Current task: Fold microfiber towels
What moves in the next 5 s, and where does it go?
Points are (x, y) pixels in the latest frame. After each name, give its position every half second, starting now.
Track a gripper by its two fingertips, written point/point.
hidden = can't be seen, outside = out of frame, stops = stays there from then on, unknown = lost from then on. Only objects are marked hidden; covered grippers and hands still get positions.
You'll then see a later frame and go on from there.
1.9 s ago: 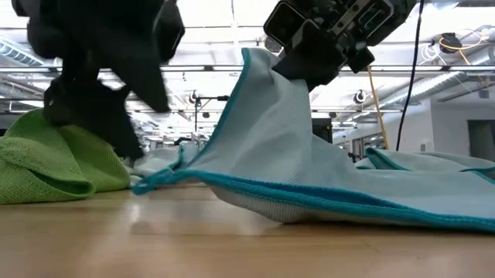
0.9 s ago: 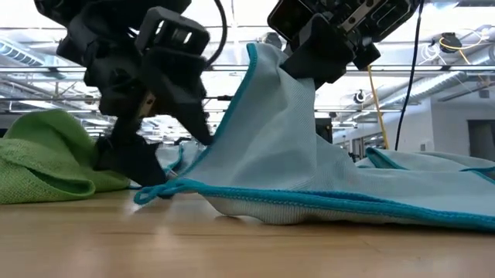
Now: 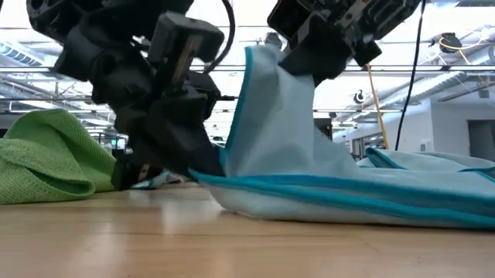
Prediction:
light blue towel with teal trim: (329, 166) (340, 120) (329, 66) (303, 92) (291, 112) (309, 64) (318, 94) (315, 136) (318, 147) (321, 152) (321, 151)
robot's left gripper: (218, 180)/(219, 178) (216, 14)/(216, 14) outside outside (237, 64)/(237, 64) outside outside (235, 90)/(235, 89) (246, 96)/(246, 96) (251, 94)/(251, 94) (249, 100)/(249, 100)
robot's right gripper: (279, 66)/(279, 67) outside outside outside (284, 76)/(284, 76) outside (315, 15)/(315, 15) (309, 108)/(309, 109) (336, 109)/(336, 110) (337, 95)/(336, 96) (332, 110)/(331, 114)

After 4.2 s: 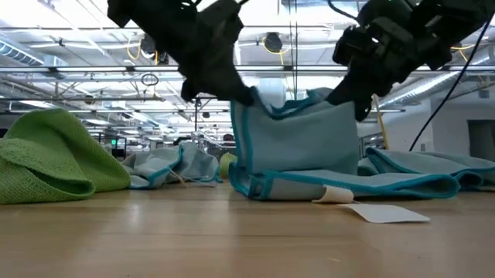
light blue towel with teal trim: (321, 153) (321, 152) (321, 151) (321, 151) (321, 151) (321, 148) (321, 149) (321, 150) (322, 146) (326, 147) (335, 153)
robot's left gripper: (252, 102)/(252, 102) (247, 96)/(247, 96) (250, 102)/(250, 102) (251, 102)/(251, 101) (251, 101)/(251, 101) (251, 101)/(251, 101) (251, 101)/(251, 101) (251, 102)/(251, 102) (257, 94)/(257, 94) (256, 107)/(256, 107) (259, 130)/(259, 130)
robot's right gripper: (326, 104)/(326, 105) (328, 102)/(328, 104) (350, 119)/(348, 129) (336, 86)/(334, 106) (336, 93)/(335, 94) (338, 85)/(337, 91) (353, 87)/(349, 112) (340, 91)/(337, 109) (337, 74)/(337, 75) (377, 93)/(376, 93) (418, 115)/(418, 115)

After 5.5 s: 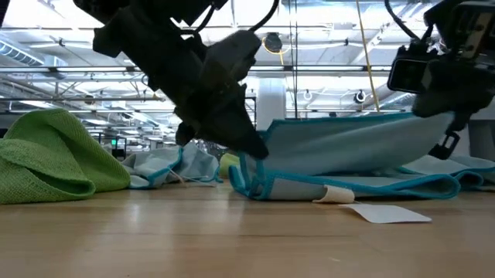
light blue towel with teal trim: (344, 160) (344, 175) (341, 179) (344, 184) (344, 184) (344, 184) (326, 184) (312, 183) stops
green microfiber towel: (321, 175) (321, 175) (321, 175) (321, 175) (320, 175) (320, 175) (312, 175) (308, 175) stops
robot's left gripper: (258, 161)/(258, 161) (246, 168)/(257, 161) (238, 86)/(256, 53) (236, 129)/(253, 110) (230, 181)/(246, 166) (237, 186)/(246, 176) (231, 184)/(232, 183) (226, 174)/(227, 172) (221, 174)/(222, 171) (223, 176)/(225, 173) (225, 175)/(226, 172)
robot's right gripper: (425, 117)/(424, 118) (430, 98)/(423, 132) (415, 125)/(423, 155) (390, 111)/(401, 140) (344, 116)/(364, 144) (345, 157)/(368, 185) (337, 149)/(354, 172) (328, 125)/(337, 150) (318, 145)/(330, 172) (330, 149)/(336, 172) (340, 174)/(340, 187)

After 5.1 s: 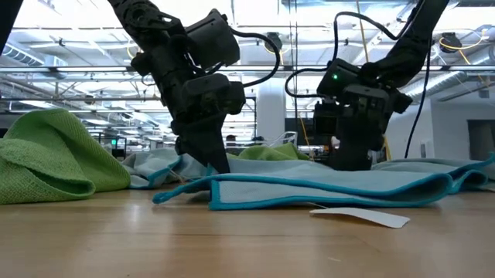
light blue towel with teal trim: (311, 183) (310, 179) (312, 172) (316, 163) (320, 160) (329, 161) (340, 165) (342, 176) (344, 188) stops
robot's left gripper: (225, 175)/(226, 172) (210, 175)/(213, 172) (214, 149)/(215, 149) (227, 129)/(227, 129) (223, 109)/(223, 109) (225, 126)/(225, 126) (229, 145)/(230, 143) (212, 138)/(220, 104) (261, 102)/(289, 55) (264, 159)/(294, 119) (363, 104)/(373, 93)
robot's right gripper: (339, 176)/(339, 185) (334, 155)/(334, 155) (336, 151)/(336, 152) (351, 113)/(351, 113) (388, 103)/(388, 103) (428, 119)/(428, 119) (466, 121)/(461, 128) (466, 110)/(451, 145) (446, 112)/(455, 163) (438, 149)/(465, 199) (417, 155)/(443, 206)

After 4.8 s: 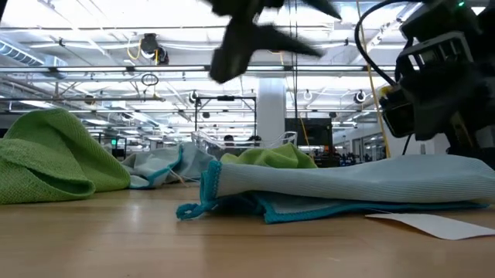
light blue towel with teal trim: (344, 188) (344, 188) (340, 187) (343, 184) (373, 179) (378, 129) (366, 75) (319, 37) (273, 43) (237, 78) (221, 103)
robot's left gripper: (324, 60)/(343, 27) (355, 142)/(356, 141) (310, 190)/(315, 187) (312, 197)/(317, 194) (323, 71)/(327, 65) (315, 76)/(340, 38) (295, 50)/(316, 14) (246, 43)/(263, 18) (237, 61)/(246, 50) (208, 37)/(214, 29) (196, 38)/(202, 31)
robot's right gripper: (419, 153)/(450, 203) (415, 164)/(434, 214) (396, 185)/(410, 222) (392, 213)/(394, 218) (398, 161)/(398, 162) (393, 69)/(392, 72) (373, 10)/(373, 12) outside (273, 19)/(273, 20) (238, 56)/(238, 57) (224, 84)/(224, 84)

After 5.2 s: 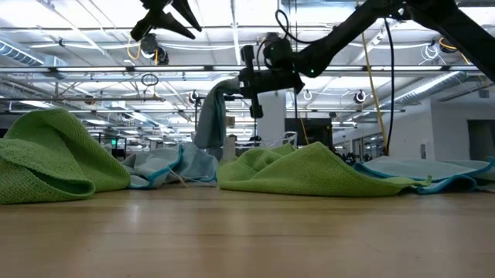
light blue towel with teal trim: (217, 111) (219, 120) (221, 128) (236, 138) (243, 141) (250, 144) (255, 147) (252, 154) stops
robot's left gripper: (197, 38)/(202, 31) (197, 38)/(202, 31) (197, 37)/(203, 30) (197, 37)/(202, 30) (197, 37)/(203, 30) (197, 37)/(203, 30) (197, 37)/(203, 30) (197, 37)/(203, 30) (179, 56)/(185, 50) (191, 83)/(198, 77) (251, 79)/(270, 45)
robot's right gripper: (219, 86)/(219, 86) (217, 98)/(217, 99) (226, 105)/(226, 106) (245, 123)/(246, 124) (252, 126)/(253, 127) (263, 128)/(264, 130) (263, 129)/(273, 138) (280, 115)/(291, 124) (295, 57)/(304, 68) (323, 28)/(330, 42) (355, 21)/(360, 38)

